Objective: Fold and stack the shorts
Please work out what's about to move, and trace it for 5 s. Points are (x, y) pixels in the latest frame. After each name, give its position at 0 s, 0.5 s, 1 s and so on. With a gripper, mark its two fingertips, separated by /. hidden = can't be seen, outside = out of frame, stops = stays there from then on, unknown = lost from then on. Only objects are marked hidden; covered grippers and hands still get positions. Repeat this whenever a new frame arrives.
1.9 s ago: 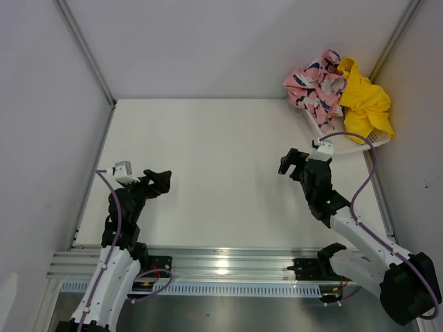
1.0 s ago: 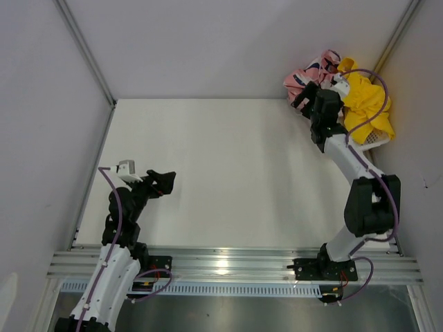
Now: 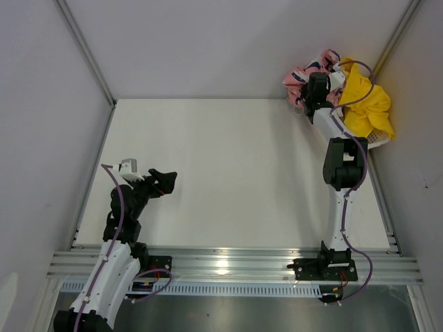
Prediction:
pink shark-print shorts: (318, 88) (316, 82) (301, 125) (287, 169) (275, 206) (275, 206) (275, 206) (275, 206) (230, 187) (215, 164) (210, 157)
robot's right gripper: (308, 87)/(313, 92) (306, 76)/(306, 76) (288, 29)/(288, 29) (287, 55)/(287, 55) (256, 146)/(274, 152) (265, 181)/(284, 184) (250, 214)/(271, 209) (263, 223)/(263, 223) (207, 135)/(207, 135) (266, 146)/(284, 148) (213, 158)/(229, 155)

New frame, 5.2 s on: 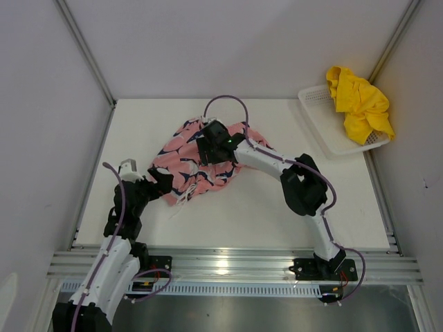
pink shark-print shorts: (210, 157) (210, 157) (211, 157) (212, 157) (223, 161) (232, 165) stops
robot's left gripper: (153, 182)/(171, 175) (152, 183)/(170, 175) (152, 182)/(170, 174) (152, 182)/(170, 175) (153, 183)/(171, 176) (153, 183)/(171, 176) (153, 183)/(171, 175) (153, 183)/(171, 176) (145, 186)/(161, 175) (144, 185)/(160, 174) (164, 177)/(180, 173)
robot's right gripper: (204, 163)/(220, 159) (194, 163)/(208, 159) (193, 159)/(202, 156) (205, 159)/(207, 159) (228, 158)/(228, 158) (262, 188)/(281, 191) (225, 202)/(239, 191) (213, 225)/(218, 211) (204, 226)/(209, 213) (209, 213)/(209, 213) (221, 171)/(221, 171)

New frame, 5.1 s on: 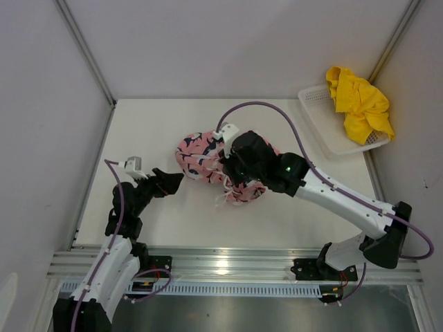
pink shark-print shorts: (231, 164) (234, 176) (229, 181) (228, 181) (228, 182) (227, 182) (232, 179) (244, 177) (252, 176) (256, 175) (258, 175)
robot's left gripper: (165, 176)/(181, 173) (177, 173)/(193, 178) (165, 176)/(183, 175) (155, 178)/(175, 173) (154, 180)/(173, 174) (154, 180)/(173, 174) (161, 175)/(180, 172) (190, 168)/(204, 178) (215, 172)/(224, 192) (211, 172)/(222, 189) (217, 179)/(225, 193)
robot's right gripper: (224, 171)/(224, 171) (232, 202)/(232, 202) (217, 226)/(218, 225) (203, 241)/(211, 230) (200, 236)/(208, 225) (202, 241)/(209, 230) (214, 214)/(214, 214) (242, 174)/(242, 174) (257, 171)/(257, 171) (268, 165)/(268, 165) (272, 163)/(272, 163)

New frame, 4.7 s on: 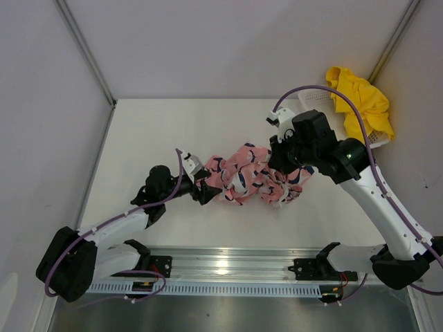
pink shark-print shorts: (259, 175) (258, 175) (258, 174) (257, 164) (260, 158) (267, 166) (270, 171) stops
robot's left gripper: (212, 174)/(222, 189) (222, 185)/(229, 196) (227, 186)/(227, 188) (220, 175)/(220, 175) (218, 145)/(218, 145) (223, 177)/(223, 177) (201, 173)/(214, 176) (206, 180)/(218, 180) (213, 177)/(221, 176) (219, 177)/(219, 177) (207, 174)/(207, 174)
robot's right gripper: (271, 164)/(271, 164) (275, 160)/(275, 160) (275, 158)/(275, 158) (278, 149)/(278, 149) (303, 120)/(303, 120) (314, 133)/(314, 133) (316, 144)/(316, 144) (318, 150)/(318, 150) stops

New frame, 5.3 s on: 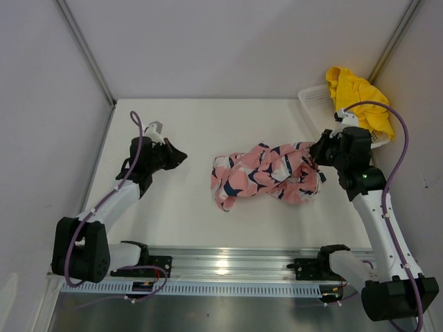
pink shark-print shorts: (267, 174) (267, 174) (267, 174) (269, 173) (267, 173) (253, 166) (229, 155) (269, 212) (274, 214) (266, 207) (267, 211)
robot's left gripper: (186, 156)/(186, 156) (199, 178)/(212, 176) (209, 176)/(226, 176) (216, 173)/(226, 174) (215, 176)/(215, 176) (187, 135)/(187, 135) (134, 112)/(134, 112) (75, 106)/(75, 106) (161, 137)/(165, 138) (189, 161)/(202, 171) (209, 186)/(221, 200)
robot's right gripper: (311, 149)/(311, 149) (310, 148)/(310, 148) (310, 148)/(310, 148) (310, 148)/(310, 148) (309, 149)/(309, 149) (300, 145)/(300, 145) (300, 144)/(300, 144) (327, 140)/(327, 140) (290, 121)/(290, 121) (279, 128)/(279, 128) (280, 139)/(280, 139)

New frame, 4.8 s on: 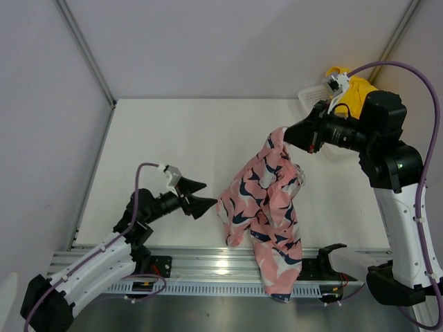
pink shark-print shorts: (266, 209) (268, 213) (269, 213) (269, 213) (260, 200) (244, 176) (237, 183) (236, 192) (231, 173) (225, 165) (224, 165)
robot's left gripper: (206, 184)/(216, 198) (215, 192)/(224, 203) (219, 193)/(227, 206) (225, 204)/(226, 205) (216, 181)/(216, 181) (166, 150)/(166, 150) (119, 157)/(119, 157) (176, 139)/(176, 139) (163, 153)/(163, 153) (145, 151)/(146, 151) (136, 151)/(153, 138)
robot's right gripper: (279, 134)/(279, 134) (282, 142)/(282, 142) (281, 143)/(281, 143) (280, 143)/(280, 143) (277, 135)/(277, 135) (286, 104)/(286, 104) (346, 146)/(346, 146) (276, 105)/(276, 105) (241, 104)/(241, 104) (233, 103)/(245, 109) (259, 126)/(275, 129)

